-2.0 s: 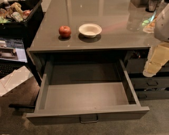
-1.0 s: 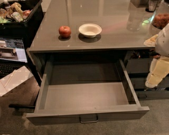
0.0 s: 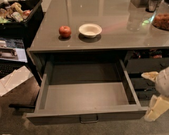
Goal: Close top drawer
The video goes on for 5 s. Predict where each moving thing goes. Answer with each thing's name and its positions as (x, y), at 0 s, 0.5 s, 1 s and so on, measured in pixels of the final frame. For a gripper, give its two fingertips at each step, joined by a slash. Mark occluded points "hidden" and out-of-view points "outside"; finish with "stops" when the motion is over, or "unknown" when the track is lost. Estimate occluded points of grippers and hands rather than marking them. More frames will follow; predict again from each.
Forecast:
gray drawer: (87, 92) (87, 92) (87, 92) (87, 92) (86, 91) (86, 88) (86, 82) (85, 81) (85, 79) stops
robot gripper: (142, 75)/(147, 120) (134, 83)/(138, 127) (124, 85)/(127, 125) (118, 86)/(121, 123) (115, 87)/(118, 117) (112, 89)/(115, 108) (111, 89)/(111, 95) (112, 86)/(112, 90) (113, 82)/(113, 85) (113, 82)/(114, 84) (113, 90)/(114, 93)

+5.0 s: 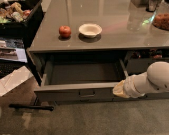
gray drawer: (85, 79) (85, 79) (85, 79) (85, 76) (84, 71) (84, 68) stops
robot gripper: (113, 90)/(114, 93) (108, 93)/(109, 96) (106, 92)/(106, 95) (103, 87)/(104, 94) (101, 76)/(101, 97) (103, 69)/(100, 96) (103, 69)/(100, 95) (102, 72)/(100, 92) (101, 77)/(100, 87) (100, 79)/(100, 82) (100, 75)/(100, 77)

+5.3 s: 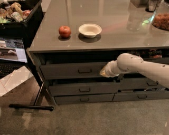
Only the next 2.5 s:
robot gripper: (100, 72)/(100, 74) (101, 70)/(101, 72) (103, 66)/(100, 76) (105, 63)/(100, 80) (107, 62)/(102, 77) (109, 62)/(103, 74)

